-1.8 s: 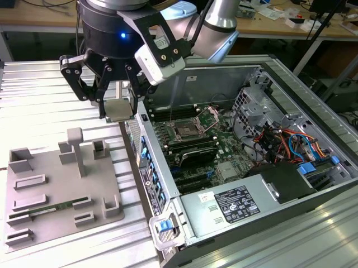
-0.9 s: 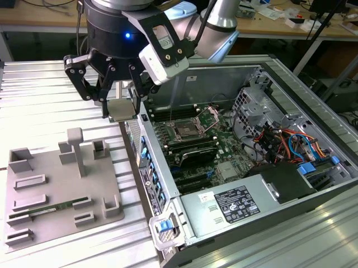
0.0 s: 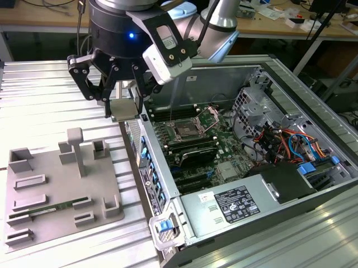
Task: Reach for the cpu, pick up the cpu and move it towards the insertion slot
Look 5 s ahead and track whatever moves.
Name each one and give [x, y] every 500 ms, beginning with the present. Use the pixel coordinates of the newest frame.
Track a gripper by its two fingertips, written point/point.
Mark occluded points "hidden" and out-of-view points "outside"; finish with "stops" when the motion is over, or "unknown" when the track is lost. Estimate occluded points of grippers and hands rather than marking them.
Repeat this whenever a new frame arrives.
square silver cpu: [124, 110] [126, 110] [127, 109] [129, 109] [130, 109] [131, 109] [133, 109] [134, 108] [135, 108] stops
gripper: [136, 116]/[110, 120] [137, 116]/[111, 120] [139, 116]/[113, 120] [140, 116]/[115, 119] [141, 115]/[116, 119] [143, 115]/[117, 119] [144, 115]/[118, 119] [145, 115]/[119, 119] [146, 115]/[121, 119] stops

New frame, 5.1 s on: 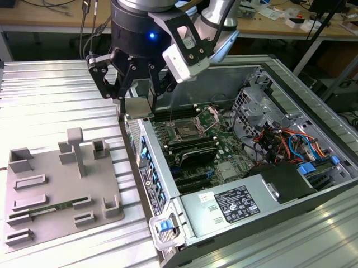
square silver cpu: [138, 108] [141, 107] [143, 107] [143, 107] [144, 107] [145, 107] [147, 107] [147, 107] [149, 107] stops
gripper: [148, 114]/[123, 118] [150, 114]/[125, 118] [152, 114]/[128, 118] [152, 114]/[128, 118] [153, 114]/[129, 117] [155, 113]/[130, 117] [156, 113]/[131, 117] [157, 113]/[133, 117] [158, 113]/[134, 117] stops

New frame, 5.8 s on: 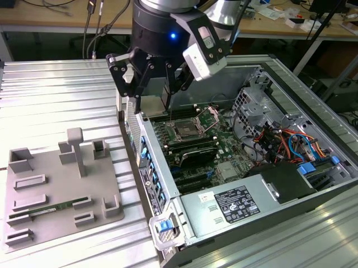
square silver cpu: [153, 106] [153, 106] [154, 106] [156, 106] [156, 106] [157, 106] [158, 106] [159, 105] stops
gripper: [162, 112]/[138, 116] [162, 112]/[139, 116] [163, 112]/[139, 116] [164, 112]/[140, 116] [165, 112]/[141, 115] [166, 112]/[142, 115] [166, 112]/[143, 115] [167, 112]/[144, 115] stops

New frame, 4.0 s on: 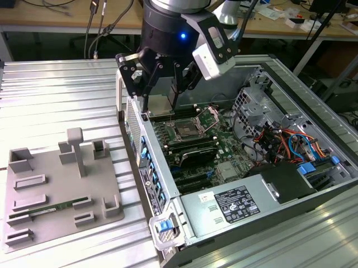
square silver cpu: [160, 105] [161, 105] [161, 105] [162, 105] [163, 105] [163, 105] [164, 105] [165, 104] stops
gripper: [168, 111]/[145, 115] [169, 111]/[145, 115] [169, 111]/[146, 115] [170, 111]/[147, 115] [171, 111]/[147, 115] [172, 111]/[149, 114] [172, 111]/[149, 114] [173, 111]/[150, 114] stops

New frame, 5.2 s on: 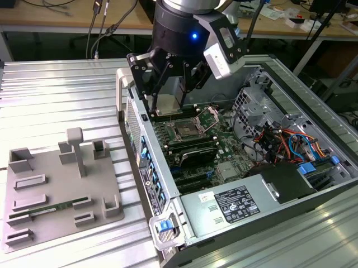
square silver cpu: [168, 104] [170, 104] [174, 104] [178, 103] [181, 102] [184, 101] [187, 100] [189, 99] [188, 98] stops
gripper: [176, 110]/[153, 114] [177, 110]/[155, 113] [181, 109]/[158, 113] [185, 109]/[163, 112] [193, 108]/[172, 111] [196, 107]/[175, 110] [196, 107]/[175, 110] [195, 104]/[174, 108] [194, 103]/[173, 106] stops

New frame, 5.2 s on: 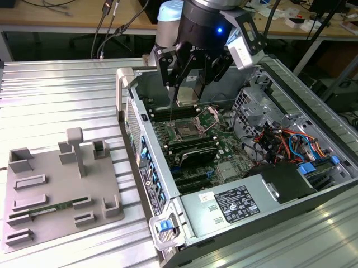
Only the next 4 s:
square silver cpu: [186, 96] [186, 96] [186, 95] [186, 95] [189, 94] [193, 94] [196, 94] [199, 93] [201, 93]
gripper: [193, 102]/[173, 104] [193, 101]/[172, 104] [193, 101]/[172, 104] [193, 100]/[172, 103] [194, 100]/[173, 103] [198, 100]/[178, 102] [202, 99]/[182, 102] [204, 98]/[184, 101] [206, 97]/[186, 100]

